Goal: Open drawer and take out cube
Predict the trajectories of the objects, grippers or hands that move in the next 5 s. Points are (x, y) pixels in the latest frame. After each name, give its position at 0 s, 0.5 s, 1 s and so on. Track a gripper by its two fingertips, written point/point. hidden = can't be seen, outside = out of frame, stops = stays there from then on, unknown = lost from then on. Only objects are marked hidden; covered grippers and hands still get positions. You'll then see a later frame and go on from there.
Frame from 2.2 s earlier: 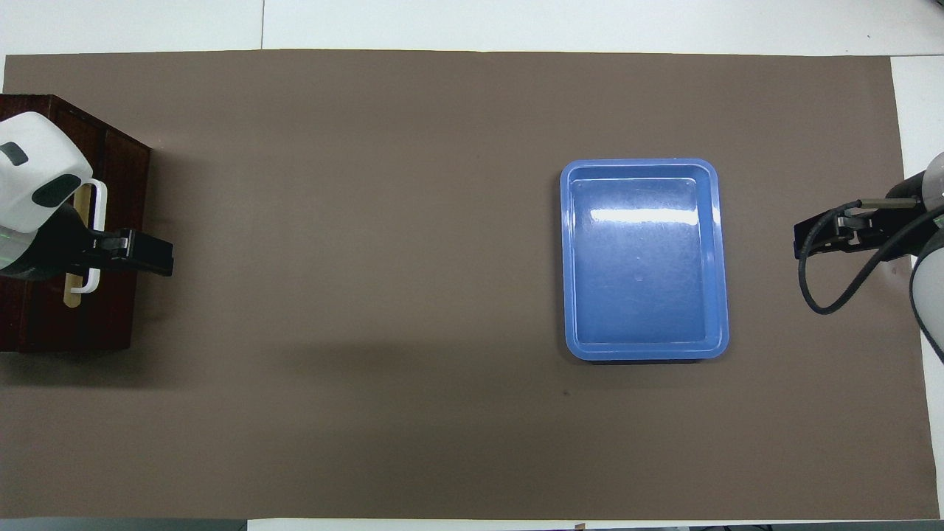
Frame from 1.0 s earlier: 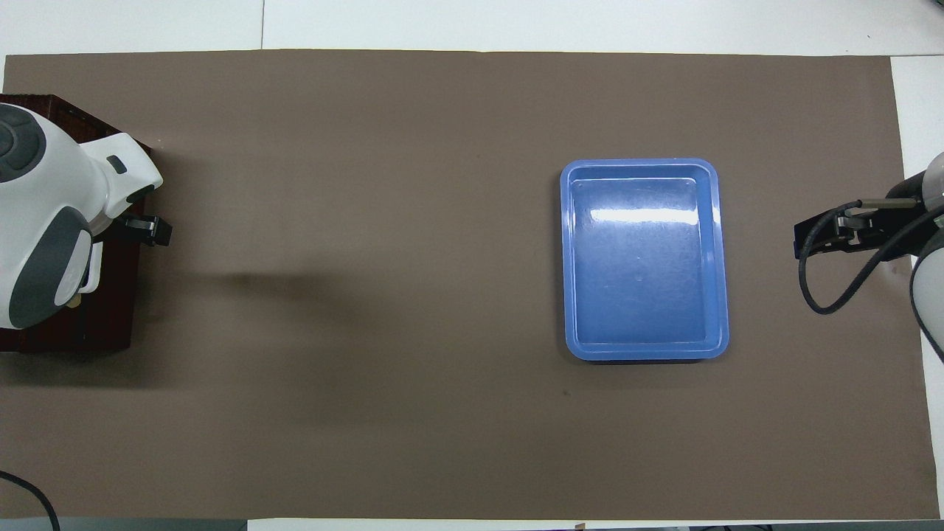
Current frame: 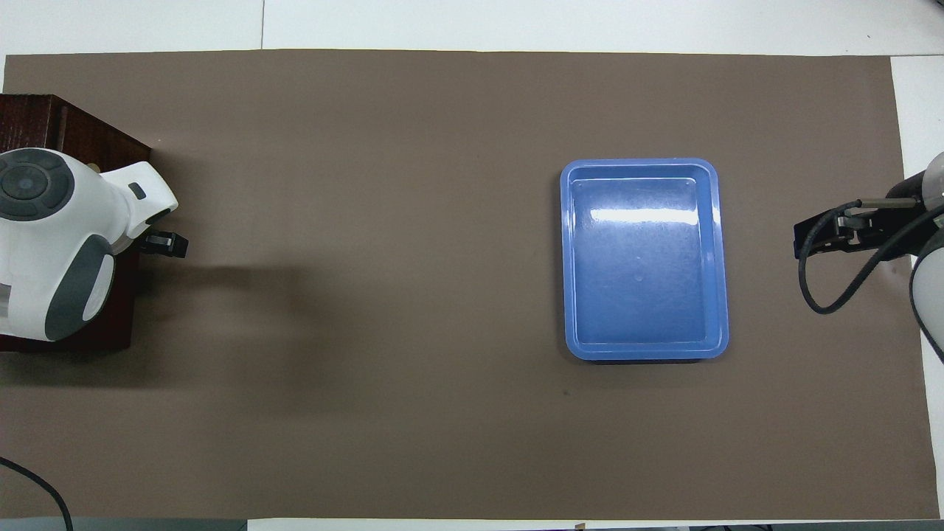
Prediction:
wooden drawer with white handle: (65, 229) (96, 229) (105, 229) stops
yellow cube: hidden (112, 221) (121, 221) (121, 221) (121, 221) (121, 221) (121, 221) (118, 217) (119, 198) (219, 197) (318, 212)
robot's left gripper: (167, 248)/(102, 237) (232, 257)/(172, 238) (241, 239)/(175, 223) (153, 189)/(80, 208) (111, 177)/(71, 234) (107, 181)/(93, 242) (107, 191)/(97, 249) (114, 198)/(109, 240) (71, 175)/(66, 214) (222, 169)/(219, 210) (307, 199)/(311, 237)
robot's right gripper: (882, 251)/(801, 249) (882, 251)/(801, 249) (882, 251)/(801, 249) (882, 251)/(801, 249) (882, 251)/(801, 249) (881, 251)/(800, 249) (880, 251)/(799, 250) (880, 251)/(799, 250) (875, 251)/(794, 250) (829, 265)/(757, 252) (685, 275)/(644, 221)

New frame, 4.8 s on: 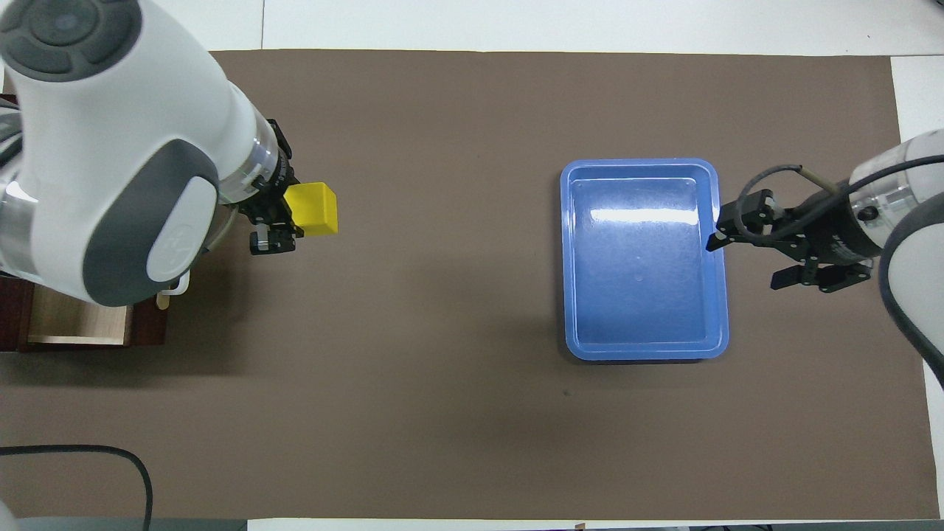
yellow cube: (310, 209) (326, 214) (329, 214) (330, 214) (335, 214) (335, 215) (336, 215) (337, 216) (339, 220) (341, 223) (350, 222)
robot's left gripper: (293, 191)/(295, 231) (306, 197)/(311, 236) (308, 197)/(313, 235) (309, 197)/(314, 235) (314, 197)/(319, 235) (316, 198)/(320, 236) (314, 199)/(319, 237) (316, 199)/(320, 237) (318, 207)/(322, 245) (319, 208)/(323, 245) (289, 191)/(290, 251)
robot's right gripper: (766, 279)/(707, 243) (598, 273)/(572, 212) (488, 268)/(473, 208) (419, 257)/(407, 198) (390, 275)/(378, 215) (373, 264)/(363, 202) (369, 259)/(359, 197) (358, 252)/(350, 188) (354, 246)/(347, 206) (354, 244)/(348, 207) (364, 243)/(358, 206)

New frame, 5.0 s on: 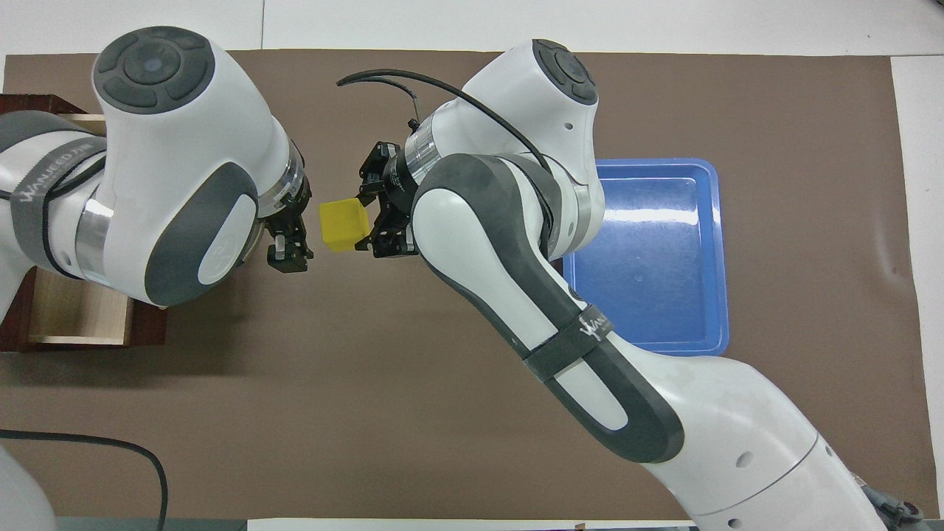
wooden drawer with white handle: (105, 229) (105, 229) (95, 230) (63, 229) stops
yellow cube: (344, 224) (414, 199) (568, 199) (632, 272) (631, 288) (622, 296) (610, 295) (604, 300) stops
robot's left gripper: (298, 196)/(300, 251) (198, 201)/(190, 262) (151, 199)/(137, 258) (77, 193)/(58, 252) (92, 166)/(75, 229) (155, 158)/(106, 220) (162, 195)/(81, 219) (116, 212)/(38, 224) (152, 235)/(74, 240) (155, 256)/(77, 255) (155, 258)/(77, 256)
robot's right gripper: (362, 244)/(356, 207) (424, 222)/(416, 186) (588, 223)/(577, 188) (643, 288)/(632, 256) (643, 312)/(634, 281) (629, 312)/(622, 281) (617, 311)/(611, 281) (611, 315)/(605, 285) (616, 324)/(606, 278) (614, 325)/(604, 274) (622, 323)/(608, 267)

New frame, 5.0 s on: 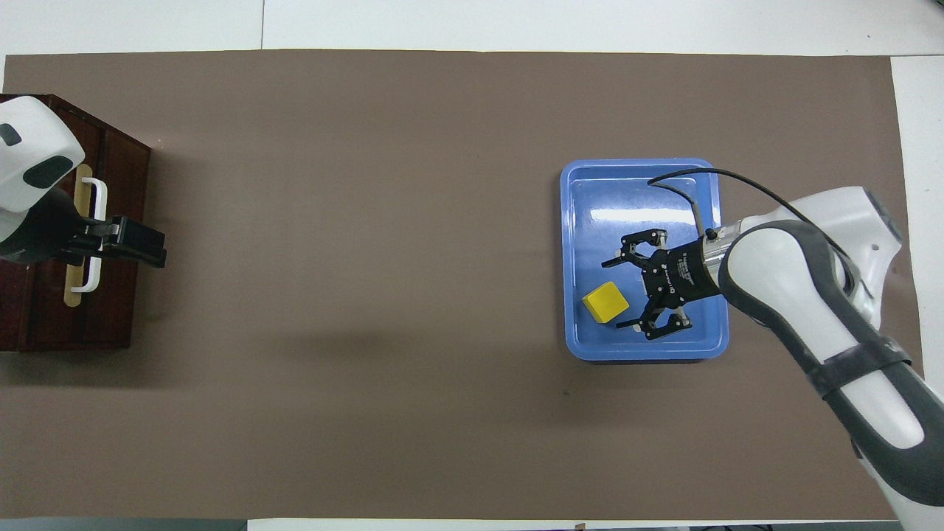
robot's right gripper: (617, 322)/(604, 267) (701, 311)/(671, 250) (751, 297)/(698, 250) (805, 275)/(735, 262) (871, 268)/(791, 267) (881, 257)/(803, 260) (894, 250)/(814, 252) (942, 263)/(855, 263) (939, 262)/(852, 262) (929, 256)/(844, 256) unknown

